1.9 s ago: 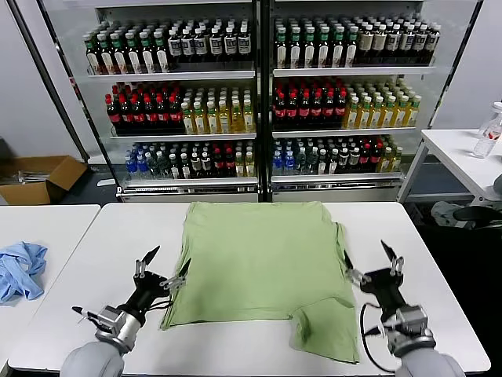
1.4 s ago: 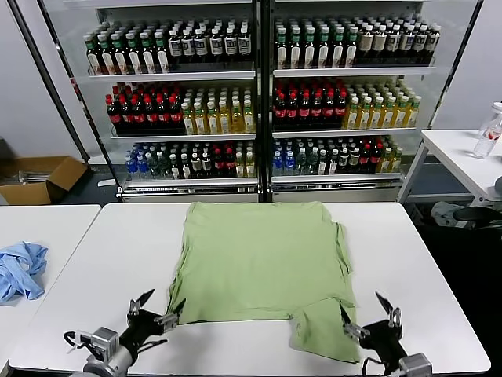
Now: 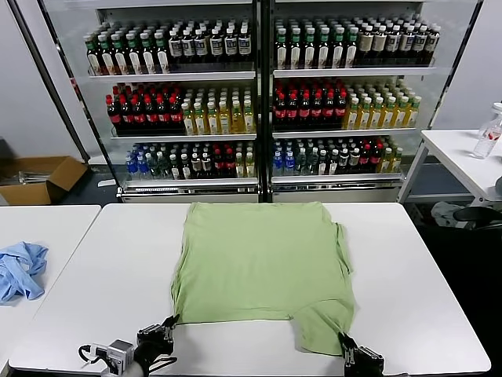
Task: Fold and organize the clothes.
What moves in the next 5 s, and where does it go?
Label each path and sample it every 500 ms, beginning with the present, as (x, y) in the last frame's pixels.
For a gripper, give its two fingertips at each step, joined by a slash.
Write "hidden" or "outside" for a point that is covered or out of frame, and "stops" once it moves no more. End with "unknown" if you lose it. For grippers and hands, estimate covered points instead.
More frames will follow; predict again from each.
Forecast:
light green shirt: (264, 269) (261, 281) (254, 281) (255, 268) (256, 261) (256, 259) (256, 259) (256, 259) (256, 267) (260, 289) (260, 296)
robot's left gripper: (174, 315)/(176, 316) (161, 326)/(163, 326) (151, 321)/(153, 321) (164, 281)/(166, 282) (169, 263)/(171, 264) (164, 256)/(174, 258) (150, 274)/(177, 280) (158, 285)/(170, 288) (163, 293)/(164, 294) (162, 327)/(164, 327) (151, 312)/(167, 319)
robot's right gripper: (347, 340)/(344, 340) (348, 352)/(345, 353) (347, 314)/(345, 315) (338, 284)/(336, 284) (332, 268)/(330, 268) (343, 269)/(326, 272) (351, 291)/(322, 295) (338, 298)/(327, 299) (344, 306)/(341, 306) (357, 329)/(351, 330) (376, 299)/(349, 303)

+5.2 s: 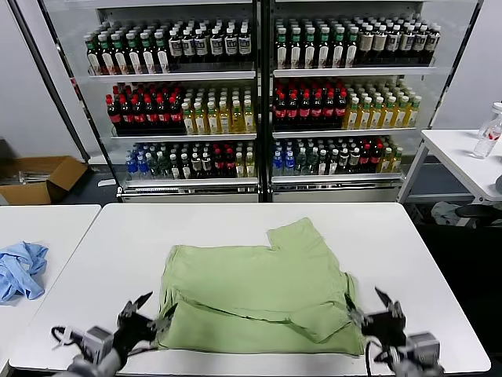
light green shirt: (260, 296) (260, 296) (260, 296) (260, 296) (259, 296) (258, 295) (256, 298) (255, 306) (255, 312) stops
robot's left gripper: (151, 292)/(174, 302) (161, 253)/(188, 262) (159, 243)/(184, 250) (160, 240)/(184, 246) (170, 245)/(180, 248) (172, 242)/(174, 243) (167, 254)/(169, 255) (162, 267)/(164, 268) (163, 285)/(164, 286) (158, 292)/(162, 294) (145, 284)/(166, 291)
robot's right gripper: (373, 272)/(340, 277) (345, 229)/(317, 232) (326, 217)/(301, 218) (321, 221)/(299, 222) (311, 222)/(303, 222) (311, 216)/(310, 216) (324, 239)/(322, 239) (346, 270)/(343, 270) (360, 290)/(357, 290) (361, 307)/(352, 307) (377, 295)/(348, 297)

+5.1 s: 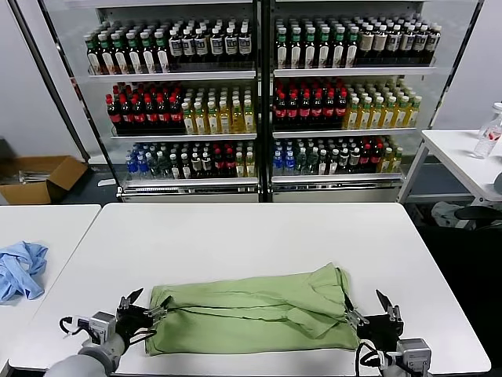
light green shirt: (254, 313) (254, 313) (254, 313) (206, 308) (190, 304) (213, 303) (218, 303) (220, 303) (220, 303) (217, 302) (190, 291)
robot's left gripper: (142, 289)/(167, 295) (144, 306)/(169, 305) (163, 310)/(169, 309) (110, 287)/(113, 287) (134, 277)/(136, 277) (210, 276)/(212, 276) (243, 271)/(253, 270) (166, 277)/(193, 275) (159, 293)/(188, 291) (177, 296)/(189, 296) (147, 271)/(150, 271)
robot's right gripper: (379, 293)/(346, 295) (377, 290)/(341, 293) (375, 289)/(338, 292) (378, 285)/(340, 288) (377, 285)/(339, 289) (380, 287)/(342, 291) (374, 286)/(337, 291) (372, 287)/(335, 291) (372, 290)/(335, 295) (371, 290)/(334, 295) (370, 285)/(333, 290)

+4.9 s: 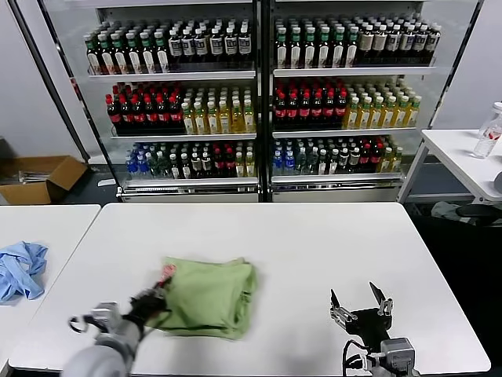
light green shirt: (206, 297) (125, 267) (185, 271) (220, 263) (240, 276) (240, 276) (240, 276) (240, 276) (254, 273) (276, 271) (281, 273)
robot's left gripper: (167, 279)/(169, 279) (105, 239)/(107, 239) (201, 257)/(204, 257) (238, 247)/(241, 247) (240, 232)/(258, 230) (164, 228)/(195, 232) (149, 235)/(182, 243) (147, 238)/(180, 246) (150, 239)/(182, 248) (161, 228)/(194, 240) (168, 214)/(200, 229)
robot's right gripper: (371, 286)/(334, 291) (372, 283)/(335, 288) (375, 285)/(338, 289) (379, 281)/(341, 286) (374, 268)/(338, 273) (325, 260)/(294, 263) (301, 270)/(275, 272) (287, 275)/(278, 275) (295, 261)/(294, 261) (327, 252)/(321, 253) (353, 238)/(328, 243)

